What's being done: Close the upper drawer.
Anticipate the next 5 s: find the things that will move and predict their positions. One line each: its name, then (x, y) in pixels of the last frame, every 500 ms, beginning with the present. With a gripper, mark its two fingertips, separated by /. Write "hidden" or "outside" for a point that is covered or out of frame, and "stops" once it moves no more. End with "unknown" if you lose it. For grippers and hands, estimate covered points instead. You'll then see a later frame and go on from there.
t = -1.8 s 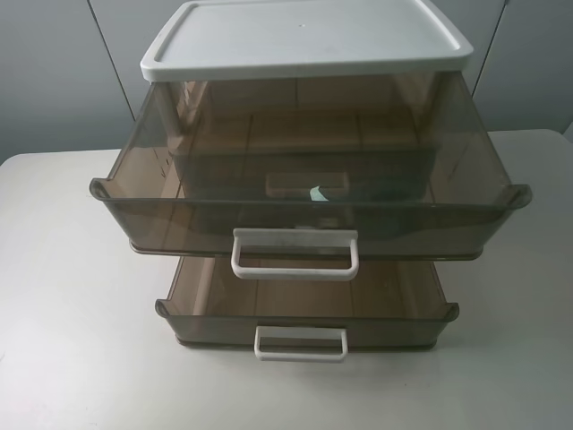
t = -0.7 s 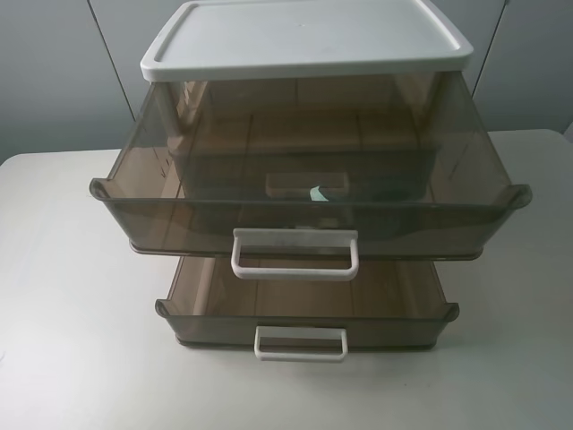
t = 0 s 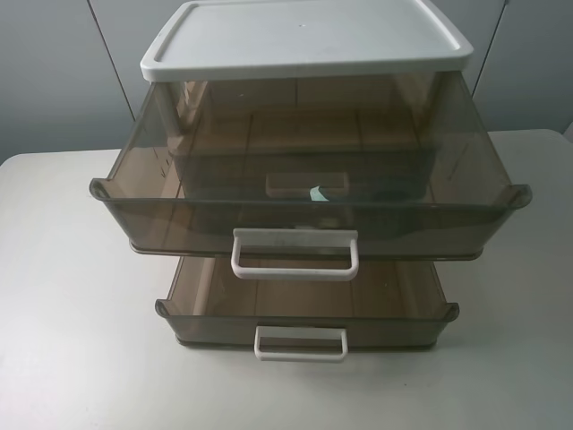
translucent brown drawer with white handle: (307, 156) (307, 156) (307, 156) (307, 156) (307, 156) (307, 156) (307, 156) (307, 156) (307, 153) (306, 134) (306, 115)
black robot gripper: outside outside outside (428, 94)/(387, 204) (344, 212)/(323, 352) (309, 284)/(301, 428) (316, 293)/(312, 428) (300, 267)/(295, 428) (294, 257)/(291, 426) (294, 222)/(291, 379) (294, 187)/(290, 331)

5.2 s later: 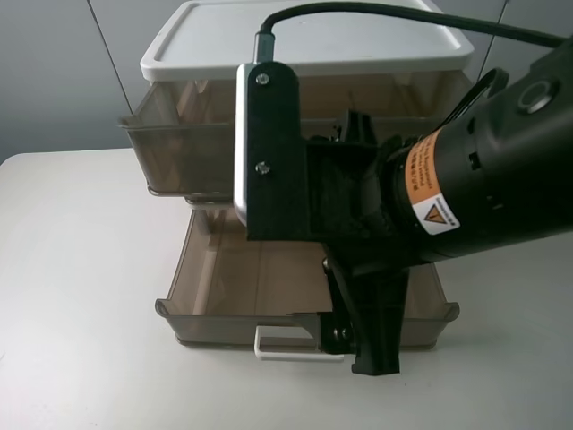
translucent brown drawer with white handle: (305, 108) (305, 97) (305, 96) (305, 94) (305, 89) (305, 81) stops
black robot gripper: (294, 176)/(290, 316) (302, 147)/(296, 276) (298, 135)/(290, 255) (291, 128)/(282, 242) (282, 126)/(273, 236) (278, 115)/(270, 218) (276, 102)/(265, 204) (308, 79)/(284, 190) (432, 91)/(376, 202) outside outside

